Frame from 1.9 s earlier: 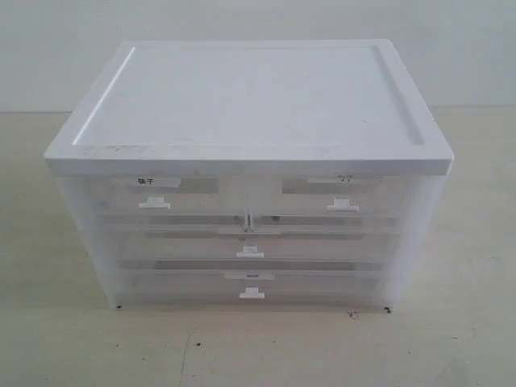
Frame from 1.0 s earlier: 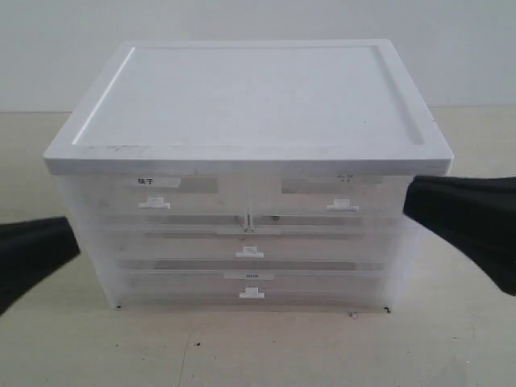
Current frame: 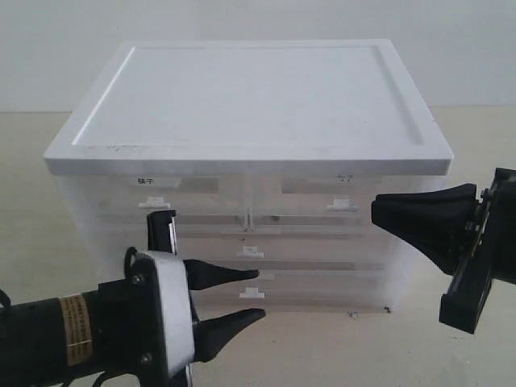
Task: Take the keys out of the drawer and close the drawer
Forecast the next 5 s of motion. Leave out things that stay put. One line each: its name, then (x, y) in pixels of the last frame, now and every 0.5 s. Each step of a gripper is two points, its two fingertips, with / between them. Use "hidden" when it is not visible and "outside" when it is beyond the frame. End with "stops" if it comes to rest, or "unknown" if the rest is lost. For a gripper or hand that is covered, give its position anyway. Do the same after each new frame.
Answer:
bunch of keys with blue and grey tags: hidden hidden hidden hidden hidden (253, 227) (253, 227) (253, 227) (252, 238) (250, 266) (248, 272)
wide translucent plastic drawer: (250, 238) (250, 238) (250, 238) (250, 238) (250, 247) (248, 264) (248, 264) (248, 264) (248, 274) (246, 298) (244, 305)
robot's left gripper: (259, 273)/(265, 312) (255, 255)/(257, 291) (268, 249)/(268, 282) (267, 251)/(266, 256) (268, 276)/(267, 280) (259, 335)/(258, 340) (268, 292)/(273, 348) (236, 255)/(242, 297) (232, 280)/(233, 290) (237, 329)/(238, 338) (221, 315)/(225, 378)

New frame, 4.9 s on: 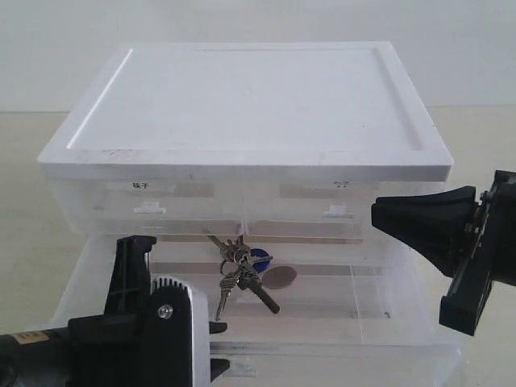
bunch of keys with blue and grey tags: (248, 272) (248, 272) (248, 272) (248, 272) (250, 275) (251, 283) (251, 292) (241, 293) stops
robot's left gripper: (223, 329)/(225, 359) (254, 265)/(286, 363) (216, 255)/(271, 299) (229, 260)/(280, 288) (242, 268)/(271, 284) (270, 250)/(275, 253) (247, 271)/(299, 306) (267, 267)/(272, 270) (237, 262)/(287, 303) (232, 278)/(278, 315) (256, 280)/(271, 293)

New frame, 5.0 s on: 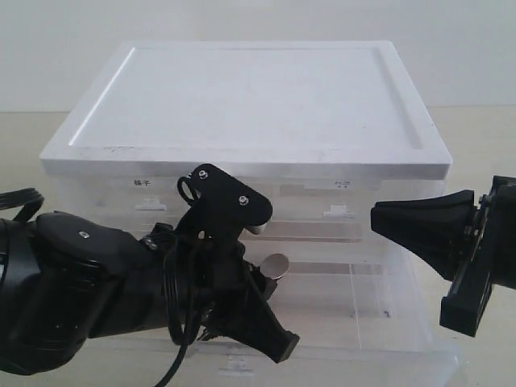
bunch of keys with blue and grey tags: (244, 295) (241, 266) hidden hidden hidden hidden (254, 331) (246, 349) (241, 367) (242, 376) (243, 367)
wide translucent plastic drawer: (244, 306) (244, 306) (244, 306) (244, 306) (244, 306) (245, 287) (246, 268) (247, 254) (248, 243) stops
robot's left gripper: (256, 280)/(271, 293) (261, 245)/(269, 251) (307, 230)/(316, 240) outside outside (262, 360)/(267, 370) (267, 307)/(273, 316) (319, 371)/(323, 383) (250, 315)/(267, 364) (273, 339)/(276, 346) (222, 275)/(225, 279)

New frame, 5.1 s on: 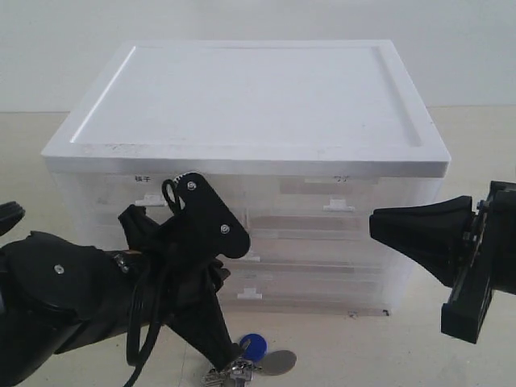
bunch of keys with blue and grey tags: (244, 365) (244, 365) hidden hidden hidden (211, 328) stops
robot's left gripper: (222, 271)/(225, 274) outside outside (247, 347)/(249, 351) (312, 374)/(315, 380) (169, 268)/(172, 276) outside outside outside outside outside
robot's right gripper: (367, 222)/(367, 222) (359, 222)/(359, 222) (356, 229)/(356, 229) (356, 229)/(356, 229) (354, 229)/(354, 229) (469, 145)/(469, 145) outside outside stops

